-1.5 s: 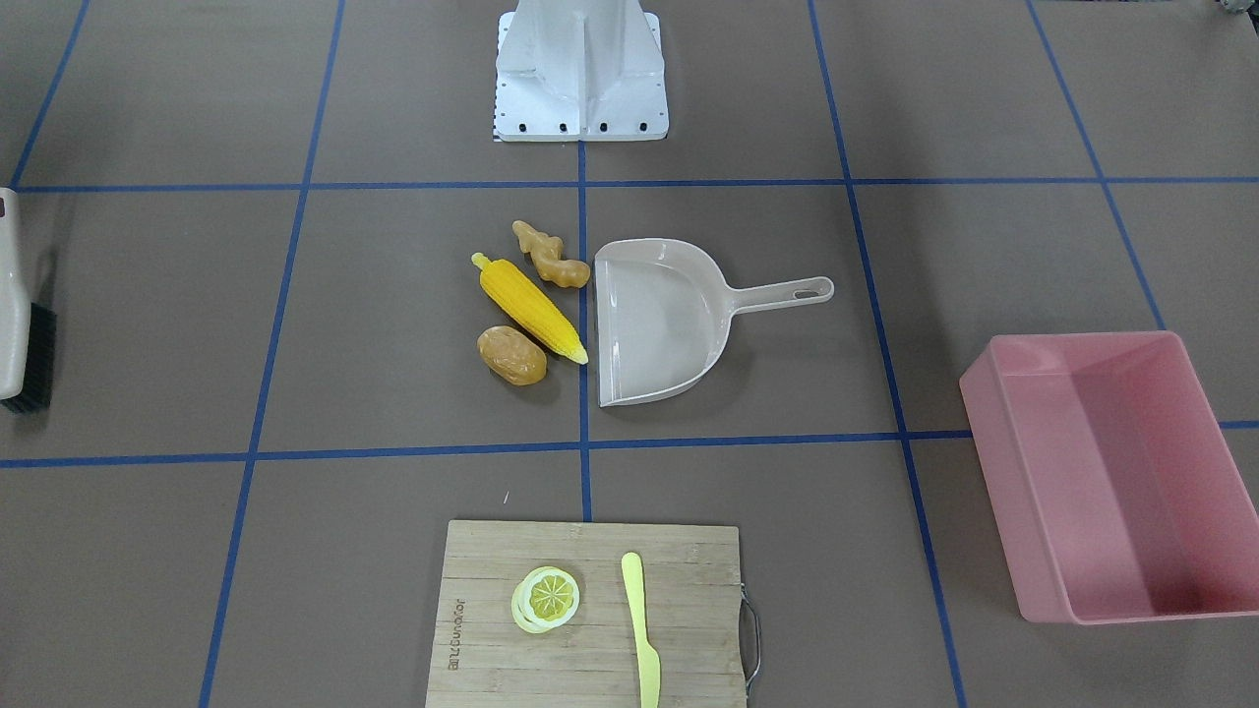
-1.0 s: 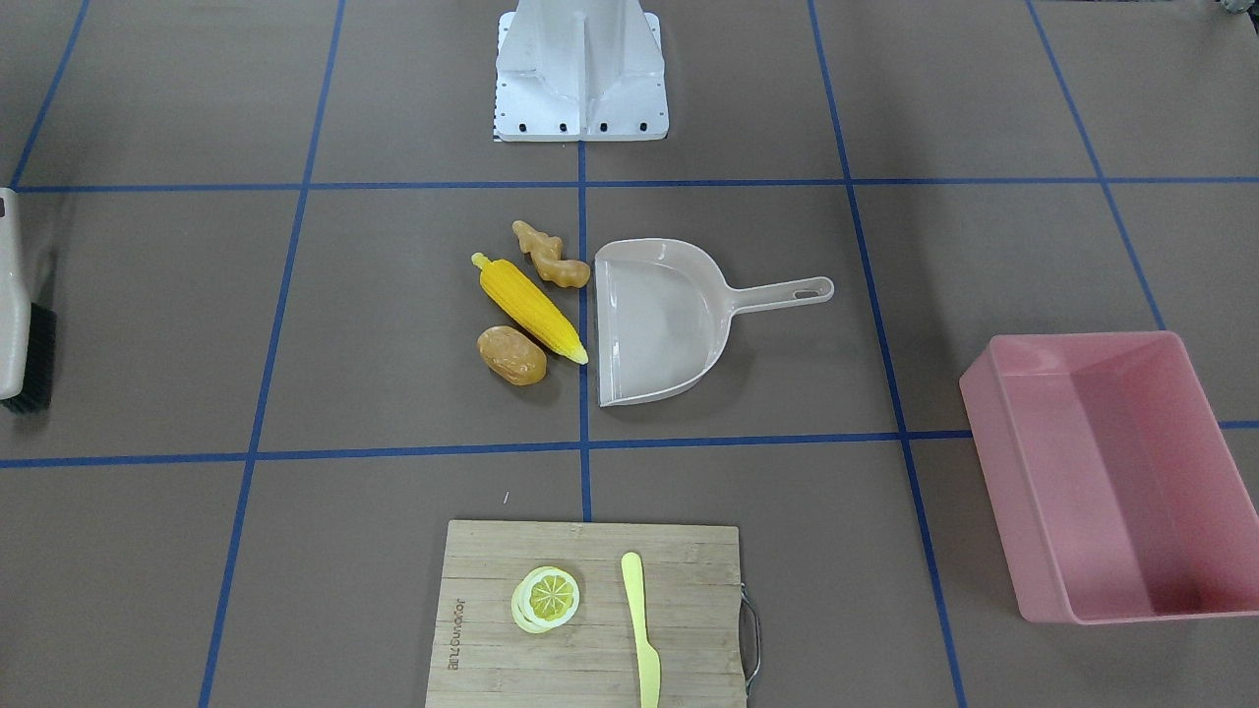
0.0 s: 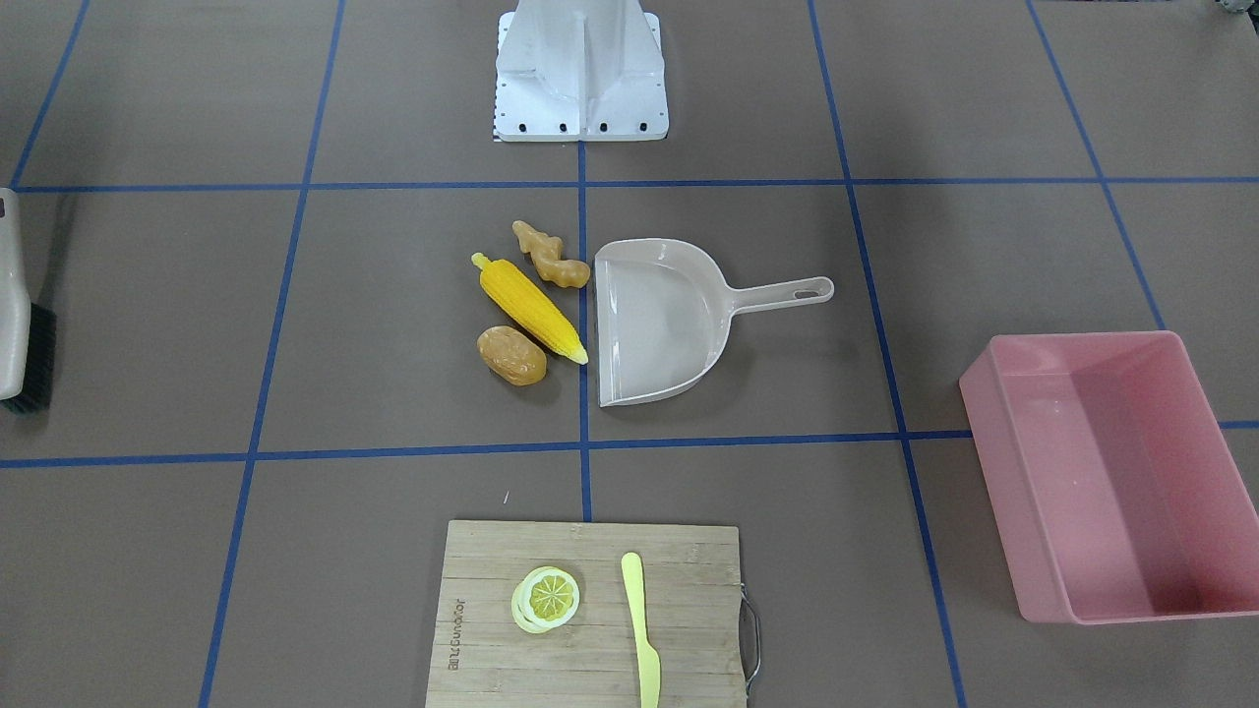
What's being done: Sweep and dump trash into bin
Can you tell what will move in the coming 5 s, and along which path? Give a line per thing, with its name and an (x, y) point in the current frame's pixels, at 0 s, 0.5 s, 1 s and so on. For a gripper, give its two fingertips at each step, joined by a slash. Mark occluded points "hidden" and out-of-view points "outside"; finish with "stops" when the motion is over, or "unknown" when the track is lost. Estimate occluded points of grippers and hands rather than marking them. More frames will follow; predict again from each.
white brush with black bristles: (16, 315) (16, 315) (16, 315) (16, 315) (16, 315) (16, 315) (16, 315) (16, 315) (14, 315) (12, 315) (82, 301)
robot's left gripper: outside (1252, 302)/(1169, 266) (1053, 344)/(989, 285) (908, 338)/(865, 273) (831, 321)/(802, 253) (795, 307)/(776, 240) (782, 323)/(765, 260) (762, 325)/(745, 264) (749, 325)/(733, 266) (744, 327)/(728, 269) (736, 325)/(720, 268)
robot's right gripper: outside outside outside outside outside outside (24, 234)/outside (44, 231)/outside (45, 228)/outside (39, 227)/(8, 230) (55, 215)/(33, 218)

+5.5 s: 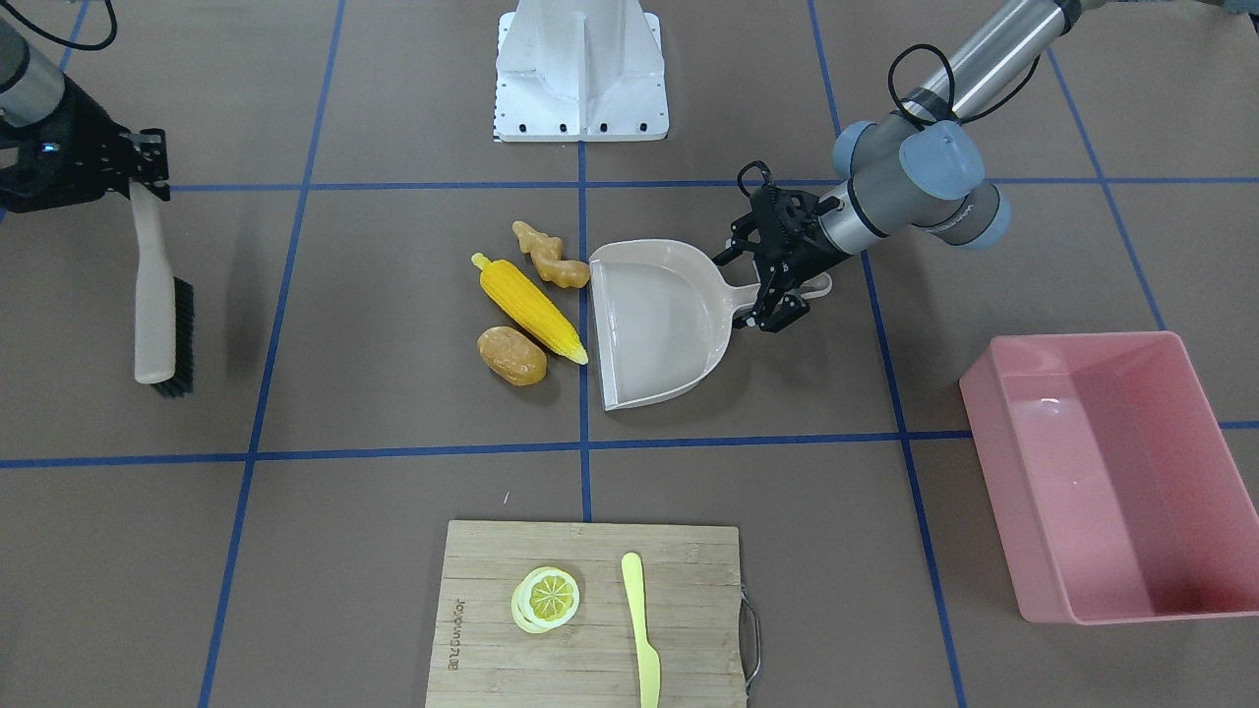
white brush with black bristles: (157, 287) (261, 270) (366, 254) (439, 248) (477, 250) (508, 251) (539, 252) (576, 254) (614, 256) (594, 263) (512, 276)
yellow corn cob: (529, 307) (529, 307) (529, 307) (531, 307) (542, 309) (563, 316) (583, 322) (609, 317) (635, 312) (648, 309) (646, 309)
tan ginger root: (549, 256) (549, 256) (549, 256) (549, 256) (554, 253) (566, 245) (578, 238) (578, 243) stops
robot's right gripper: (166, 195)/(144, 199) (335, 173)/(314, 176) (403, 152)/(382, 155) (436, 153)/(416, 156) (473, 158)/(454, 160) (511, 161)/(492, 163) (542, 162)/(523, 164) (578, 164)/(559, 165) (622, 162)/(602, 164) (635, 166)/(615, 168) (556, 189)/(535, 188)

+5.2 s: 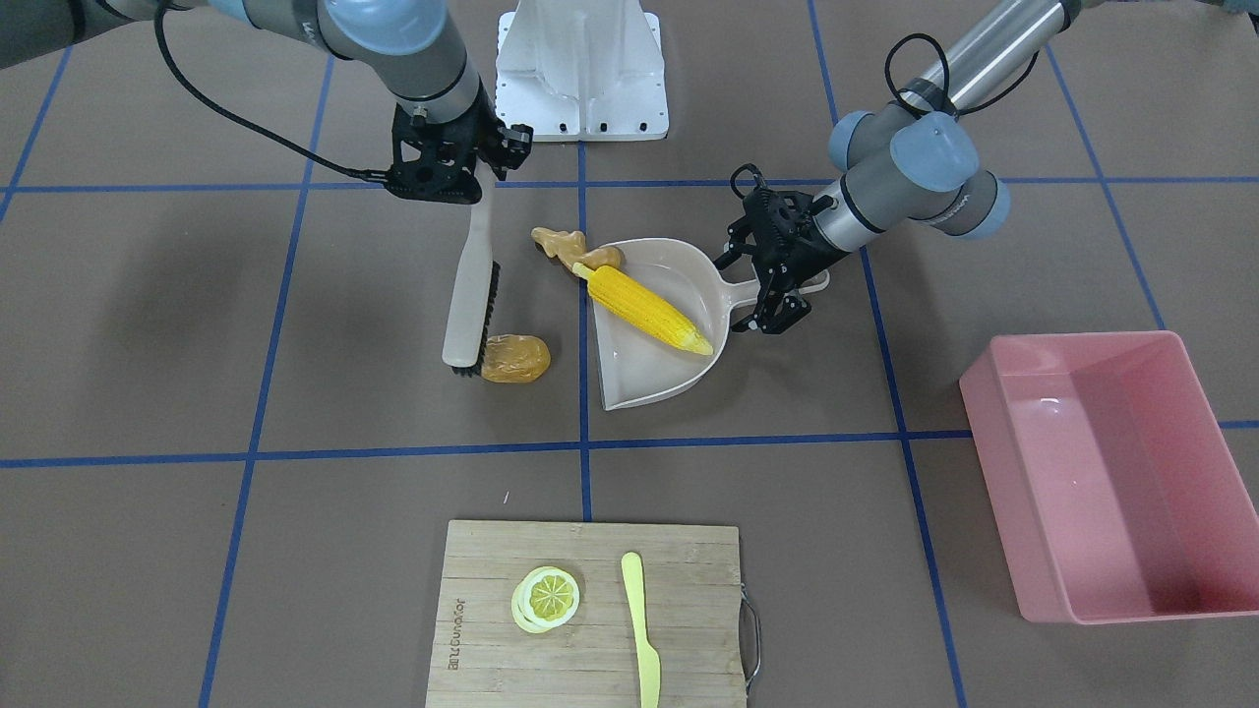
white brush with black bristles: (474, 281) (460, 258) (465, 268) (481, 296) (523, 306) (577, 307) (621, 303) (626, 285) (574, 244) (521, 203) (499, 176)
brown potato: (511, 358) (511, 358) (518, 358) (530, 358) (566, 362) (611, 367) (642, 363) (660, 360) stops
robot's right gripper: (504, 173)/(484, 172) (488, 136)/(468, 134) (472, 171)/(452, 169) (498, 207)/(478, 206) (543, 217)/(523, 216) (590, 211)/(570, 211) (655, 203)/(636, 203) (632, 198)/(611, 199) (516, 134)/(495, 133) (499, 89)/(479, 88) (504, 70)/(485, 69)

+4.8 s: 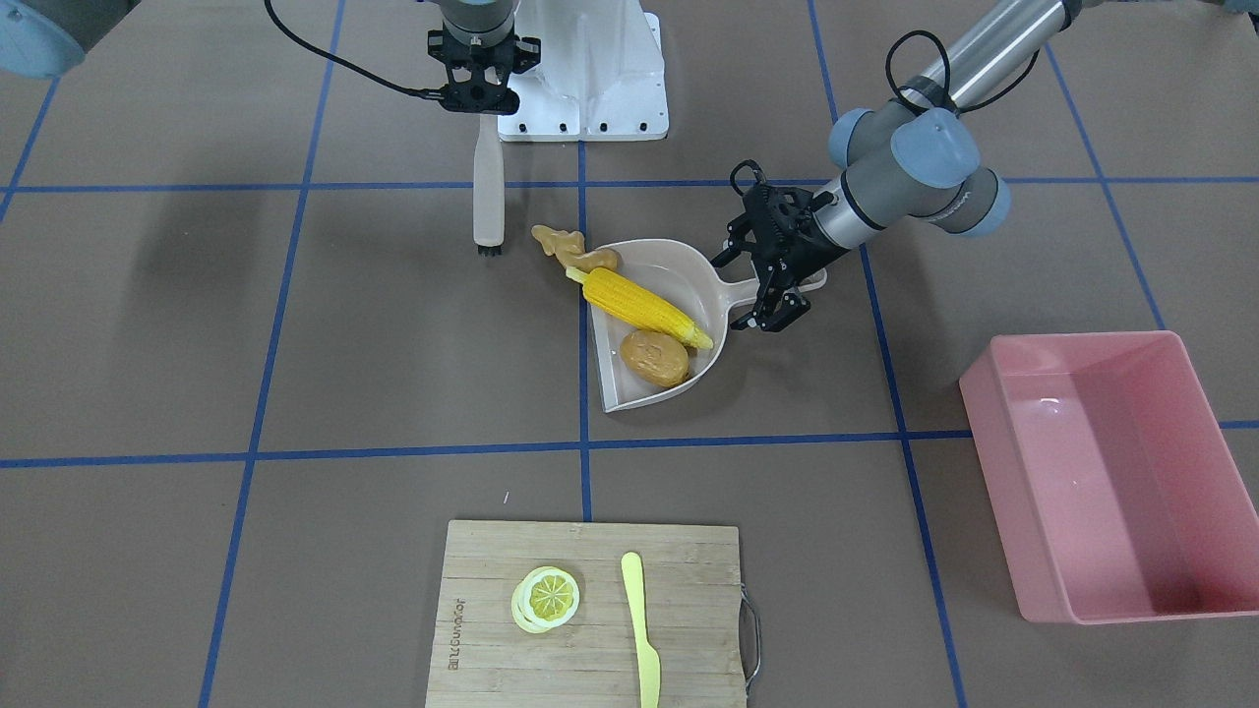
white brush with black bristles: (488, 177) (516, 175) (557, 198) (598, 220) (637, 235) (626, 258) (514, 295) (401, 333) (290, 336) (180, 332) (99, 328)
yellow corn cob: (641, 307) (641, 307) (638, 316) (635, 325) (633, 330) (630, 332) (625, 331) (620, 331) (618, 331) (615, 332) (612, 323)
tan ginger root: (576, 252) (576, 252) (583, 252) (590, 255) (598, 266) (602, 273) (596, 273) (589, 273) (583, 275) (576, 276) (570, 268)
robot's left gripper: (734, 327)/(715, 269) (736, 327)/(716, 270) (735, 327)/(715, 269) (735, 327)/(716, 269) (735, 327)/(716, 269) (734, 326)/(715, 269) (733, 325)/(714, 268) (726, 319)/(711, 276) (719, 311)/(711, 285) stops
robot's right gripper: (502, 74)/(483, 72) (518, 70)/(499, 70) (557, 88)/(538, 89) (604, 119)/(585, 119) (643, 128)/(623, 128) (677, 127)/(656, 126) (639, 139)/(616, 136) (453, 202)/(429, 200) (279, 230)/(255, 231) (194, 231)/(170, 233) (108, 235)/(85, 237)

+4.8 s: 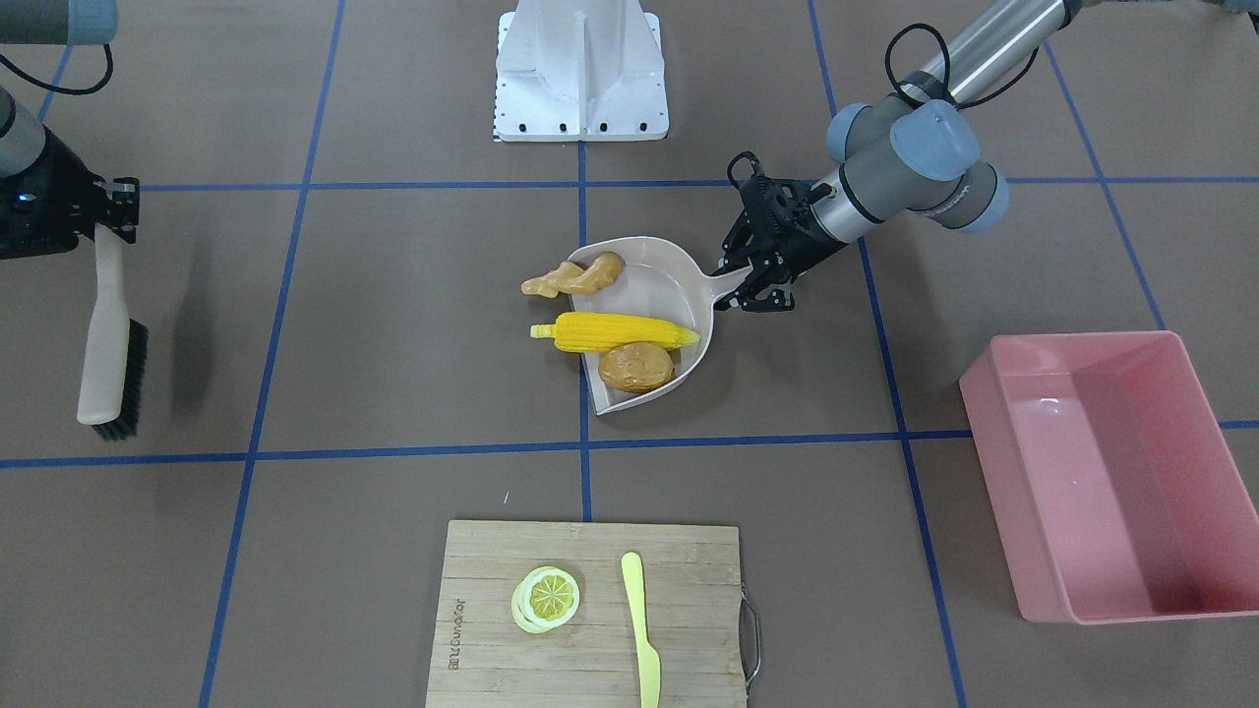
white dustpan: (655, 319) (654, 295) (652, 272) (651, 248) (678, 246) (709, 247) (798, 311) (935, 361) (1073, 408) (1089, 382) (1065, 364)
white brush with black bristles: (110, 330) (79, 325) (48, 320) (17, 315) (18, 314) (20, 313) (22, 315) (26, 311) stops
yellow corn cob: (614, 332) (609, 306) (605, 280) (600, 254) (632, 239) (667, 227) (760, 288) (910, 355) (1062, 422) (1143, 468) (1126, 465)
tan ginger root: (572, 277) (567, 252) (561, 227) (555, 201) (581, 189) (612, 180) (746, 248) (884, 308) (1019, 366) hidden hidden
brown potato: (635, 366) (632, 343) (628, 320) (624, 298) (678, 291) (737, 288) (848, 345) (987, 387) (1125, 427) hidden hidden
robot's left gripper: (717, 308)/(710, 287) (715, 306)/(709, 285) (707, 283)/(701, 261) (717, 250)/(710, 228) (759, 239)/(748, 215) (782, 232)/(767, 206) (857, 273)/(836, 248) (978, 314)/(950, 294) (1061, 325)/(1040, 310) (1071, 312)/(1069, 304) (1020, 275)/(1035, 279)
robot's right gripper: (137, 237)/(113, 240) (77, 234)/(54, 236) (57, 229)/(34, 230) (52, 225)/(30, 227) (52, 224)/(32, 225) (54, 224)/(34, 225) (55, 227)/(35, 228) (60, 227)/(30, 229) (78, 229)/(9, 233) (72, 250)/outside (45, 262)/outside

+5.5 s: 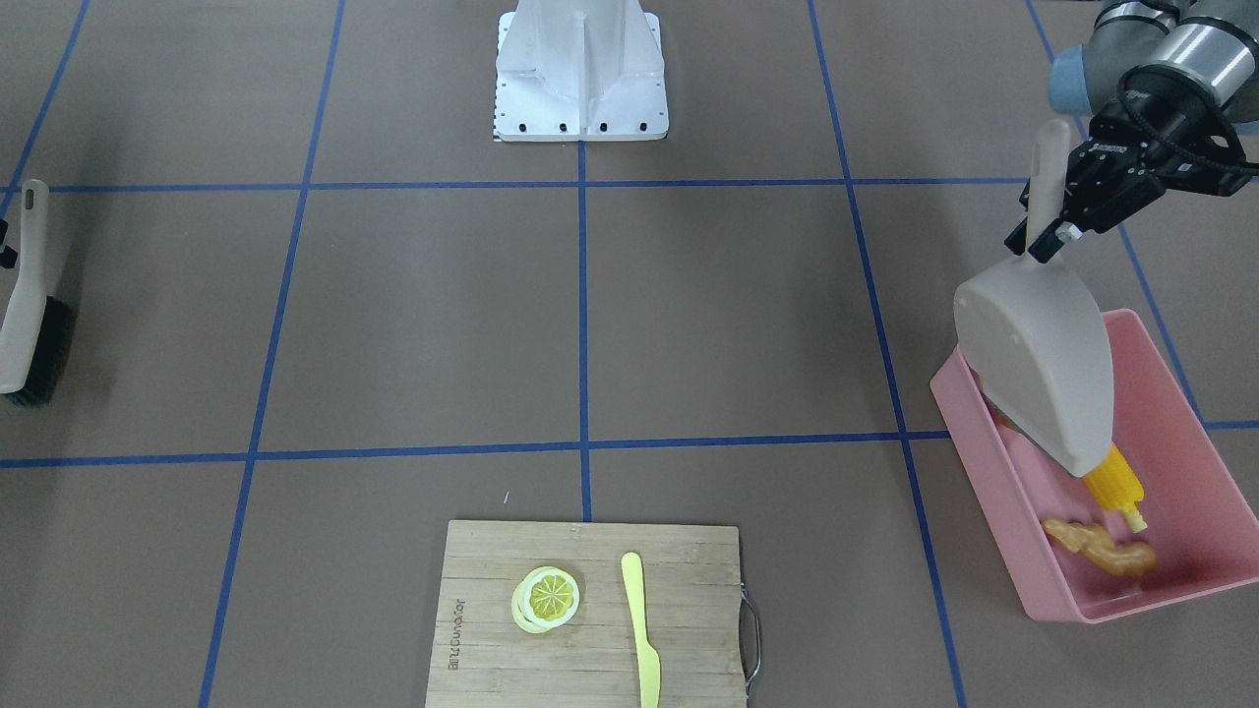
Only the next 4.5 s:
white dustpan: (1039, 346) (1024, 344) (1010, 343) (953, 330) (886, 315) (794, 284) (716, 260) (697, 269) (687, 280) (679, 289)
yellow corn cob: (1102, 458) (1112, 447) (1123, 437) stops
robot's left gripper: (1012, 251)/(1034, 258) (1021, 243)/(1031, 238) (1007, 255)/(997, 237) (982, 266)/(956, 244) (964, 282)/(938, 262) (883, 276)/(866, 255) (782, 257)/(776, 236) (758, 267)/(754, 246) (746, 279)/(742, 258) (743, 290)/(740, 269)
robot's right gripper: (16, 263)/outside outside outside outside outside outside stops

